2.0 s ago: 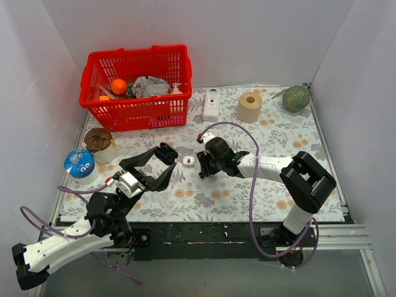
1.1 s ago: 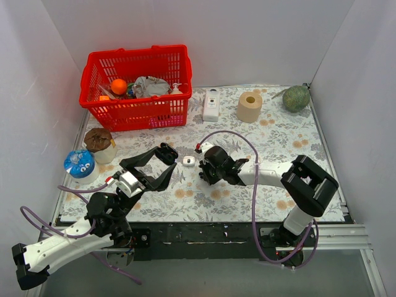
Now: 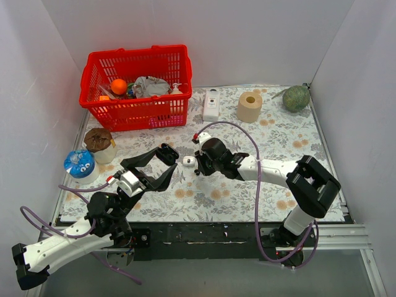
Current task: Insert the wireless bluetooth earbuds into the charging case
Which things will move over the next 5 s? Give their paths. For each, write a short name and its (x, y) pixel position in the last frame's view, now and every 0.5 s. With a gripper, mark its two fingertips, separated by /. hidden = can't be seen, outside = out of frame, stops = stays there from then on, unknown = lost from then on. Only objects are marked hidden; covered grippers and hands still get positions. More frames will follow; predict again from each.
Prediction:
black earbud: (197, 172) hidden hidden (200, 169) hidden hidden (203, 167) (210, 164) stops
robot's right gripper: (199, 168)/(201, 167) (192, 171)/(192, 171) (194, 176)/(194, 176) (204, 169)/(204, 169) (204, 169)/(204, 169) (195, 176)/(195, 176) (203, 170)/(203, 170) (213, 169)/(215, 168) (214, 159)/(218, 157) (212, 161)/(218, 159) (209, 161)/(215, 159)

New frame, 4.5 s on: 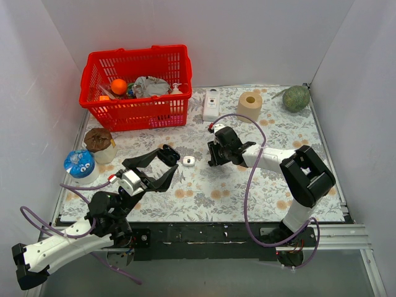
black earbud: (210, 163) (210, 163) (211, 159) (211, 152) (211, 145) hidden hidden hidden hidden hidden hidden
black charging case: (168, 155) (168, 155) (171, 155) (175, 154) (179, 153) (185, 154) (192, 155) (191, 155) stops
robot's left gripper: (162, 149)/(178, 164) (162, 149)/(178, 164) (162, 149)/(178, 164) (162, 150)/(178, 164) (164, 147)/(180, 161) (183, 149)/(197, 165) (185, 147)/(198, 164) (184, 145)/(198, 164) stops
robot's right gripper: (212, 161)/(218, 159) (209, 161)/(215, 159) (208, 162)/(211, 160) (208, 162)/(208, 162) (210, 141)/(210, 141) (209, 138)/(209, 138) (193, 144)/(193, 144) (188, 144)/(188, 144) (186, 145)/(186, 145) stops

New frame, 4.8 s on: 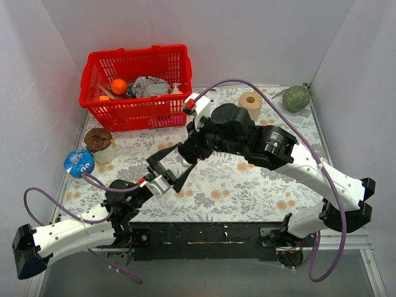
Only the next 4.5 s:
black charging case: (189, 153) (188, 152) (187, 151) (187, 151) (188, 153) (189, 152) (190, 152) (211, 145) (218, 158) (218, 160)
robot's left gripper: (182, 143)/(197, 161) (182, 143)/(197, 161) (180, 142)/(195, 160) (180, 142)/(195, 160) (182, 143)/(197, 161) (184, 144)/(199, 161) (186, 145)/(200, 162) (179, 141)/(200, 162) (166, 150)/(187, 164) (171, 156)/(191, 167)
robot's right gripper: (184, 145)/(184, 145) (181, 147)/(187, 141) (211, 124)/(212, 124) (196, 143)/(196, 143) (191, 146)/(191, 146) (191, 154)/(205, 140) (187, 161)/(196, 151) (204, 150)/(207, 148) (216, 163)/(219, 163) (215, 164)/(222, 164)

